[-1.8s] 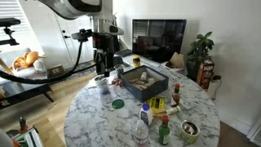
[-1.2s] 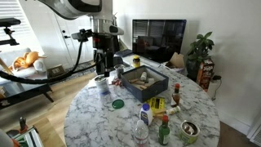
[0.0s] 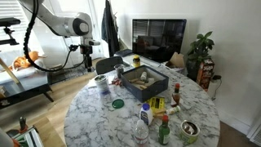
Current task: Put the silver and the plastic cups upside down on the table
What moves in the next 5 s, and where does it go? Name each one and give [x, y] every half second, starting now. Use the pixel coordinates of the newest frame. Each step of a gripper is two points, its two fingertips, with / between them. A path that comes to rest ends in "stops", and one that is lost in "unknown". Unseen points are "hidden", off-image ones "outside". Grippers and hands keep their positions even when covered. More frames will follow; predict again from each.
snack pouch: [102, 82] [102, 82] [102, 82] [102, 82] [102, 82] [102, 82] [102, 82] [102, 74] [103, 64] [111, 75] [116, 92]
gripper: [90, 72]/[87, 69] [95, 72]/[94, 68] [101, 76]/[99, 71] [101, 77]/[99, 74] [100, 79]/[99, 76] [101, 79]/[100, 78] [101, 78]/[101, 77] [100, 68]/[100, 67] [100, 56]/[99, 55] [109, 65]/[109, 64] [114, 84]/[115, 83]

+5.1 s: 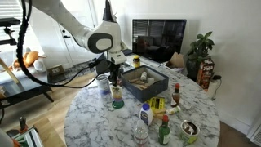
snack pouch: [117, 94] [118, 99] [119, 103] [120, 107] stops
silver metal cup: [103, 84] [103, 84] [103, 84] [103, 84] [103, 84] [103, 84] [103, 85] [102, 86] [101, 87] [102, 88] [102, 89]
clear plastic cup with blue base: [104, 87] [104, 87] [104, 87] [104, 87] [104, 87] [104, 87] [104, 87] [103, 89] [102, 90] stops
gripper: [115, 86]/[115, 85] [118, 98]/[119, 96] [117, 94]/[120, 89] [103, 81]/[106, 73] [101, 84]/[102, 78] [103, 86]/[104, 82] [104, 83]/[105, 82] [101, 82]/[101, 82] [102, 84]/[102, 83] [102, 84]/[102, 84] [101, 86]/[101, 86]

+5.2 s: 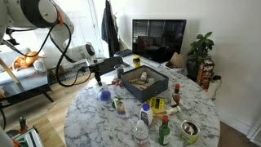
silver metal cup: [102, 90] [100, 91] [99, 91] [98, 91] [97, 91] [96, 92] [95, 93] [94, 94] [93, 96] stops
clear plastic cup with blue base: [103, 93] [102, 93] [101, 94] [100, 94] [99, 94] [98, 94] stops
gripper: [102, 86]/[101, 85] [101, 83]/[101, 81] [101, 81]/[105, 78] [98, 89]/[104, 85] [98, 93]/[106, 88] [95, 96]/[103, 91] [93, 97]/[102, 91] [95, 98]/[102, 91] [98, 97]/[101, 90] [99, 97]/[101, 90] [100, 95]/[98, 89]

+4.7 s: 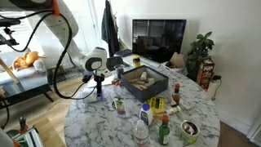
silver metal cup: [92, 96] [93, 96] [93, 96] [95, 96] [96, 96] [97, 95] [98, 94] [99, 91] [98, 89] [96, 91] hidden
clear plastic cup with blue base: [96, 95] [97, 94] [97, 93] [98, 93] [99, 92] [99, 91] [100, 90] [101, 87] [101, 86] [102, 87] hidden
gripper: [99, 96]/[99, 90] [101, 93]/[96, 88] [104, 91]/[96, 88] [105, 90]/[96, 89] [106, 90]/[96, 89] [106, 90]/[97, 89] [107, 89]/[98, 87] [108, 86]/[99, 84] [107, 82]/[98, 80] [107, 82]/[98, 80] [106, 79]/[96, 77]

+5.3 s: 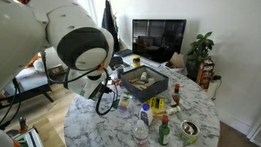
gripper: [107, 79]/[97, 77] [105, 77]/[96, 75] [105, 76]/[96, 75] [108, 74]/[99, 74] [110, 74]/[101, 75] [112, 75]/[103, 76] [114, 82]/[104, 83] [113, 83]/[103, 84] [103, 85]/[92, 84] [96, 87]/[85, 85] [101, 87]/[91, 86]

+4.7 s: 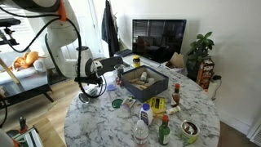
silver metal cup: [88, 94] [88, 94] [89, 95] [90, 94] [91, 89] [90, 88] hidden hidden hidden hidden hidden
gripper: [100, 86]/[89, 85] [100, 89]/[90, 87] [99, 92]/[89, 91] [99, 94]/[90, 93] [100, 86]/[91, 85] [96, 84]/[87, 84] [96, 83]/[86, 84] [97, 83]/[87, 85] [100, 79]/[92, 82] [102, 79]/[94, 81] [105, 80]/[96, 81]

